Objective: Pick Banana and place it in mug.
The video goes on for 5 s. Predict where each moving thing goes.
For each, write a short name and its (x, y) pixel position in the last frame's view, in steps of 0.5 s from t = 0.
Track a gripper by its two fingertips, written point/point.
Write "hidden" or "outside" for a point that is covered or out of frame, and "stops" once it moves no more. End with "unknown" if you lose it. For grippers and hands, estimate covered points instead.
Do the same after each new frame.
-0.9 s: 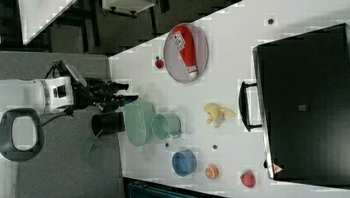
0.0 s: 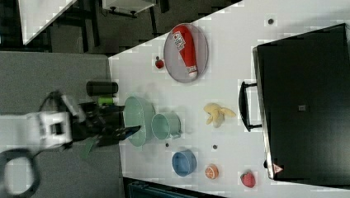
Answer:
yellow plush peeled banana: (218, 113) (218, 113) (218, 113) (217, 113) (217, 112) (212, 110) (186, 110) (140, 109) (130, 119) (135, 125) (144, 126)
black robot gripper: (140, 127)/(126, 107) (168, 123)/(153, 113) (197, 118)/(181, 119) (216, 116)/(202, 120) (223, 116)/(214, 116) (221, 114)/(214, 114) (197, 117)/(190, 116) (154, 116)/(147, 115) (142, 126)/(136, 125) (145, 133)/(139, 131) (153, 132)/(148, 131)

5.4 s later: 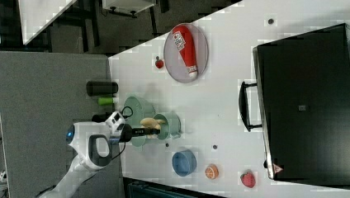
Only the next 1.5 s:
yellow plush peeled banana: (151, 126) (159, 126) (164, 126) (164, 126)
black robot gripper: (160, 131)/(155, 130) (156, 129)/(148, 128) (148, 127)/(138, 124) (134, 127)/(123, 115)

